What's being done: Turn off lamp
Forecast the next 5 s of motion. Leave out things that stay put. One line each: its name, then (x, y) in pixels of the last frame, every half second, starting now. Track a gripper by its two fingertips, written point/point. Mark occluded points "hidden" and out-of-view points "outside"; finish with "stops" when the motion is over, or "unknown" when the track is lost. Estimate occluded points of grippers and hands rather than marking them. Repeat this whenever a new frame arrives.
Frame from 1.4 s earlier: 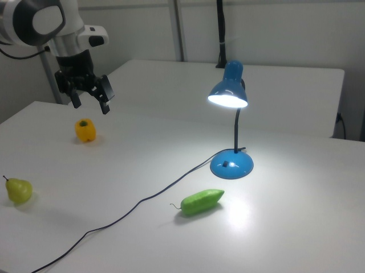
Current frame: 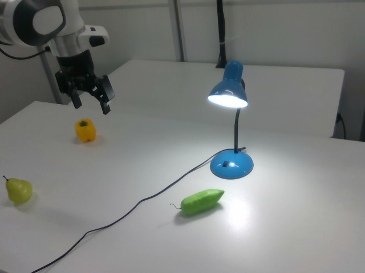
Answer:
gripper: (107, 112)/(81, 107) (105, 114)/(79, 110) (106, 115)/(82, 111) (97, 119)/(95, 118) (106, 133)/(106, 132) (138, 148)/(138, 148) (179, 147)/(178, 147) (204, 148)/(204, 148) (222, 157)/(221, 157) (226, 160)/(226, 160) (229, 160)/(229, 160)

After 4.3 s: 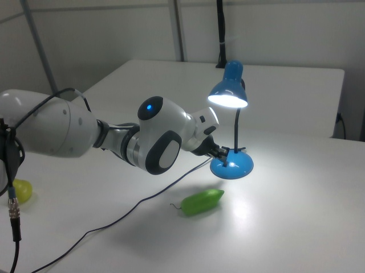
gripper: (225, 159)/(225, 159) (228, 160)/(228, 160) (229, 158)/(229, 158) (228, 160)/(228, 160) (228, 162)/(228, 162) (226, 167)/(226, 167) (218, 169)/(217, 169) (201, 166)/(181, 162) (156, 148)/(132, 138) (107, 122)/(85, 115) (92, 118)/(67, 112)

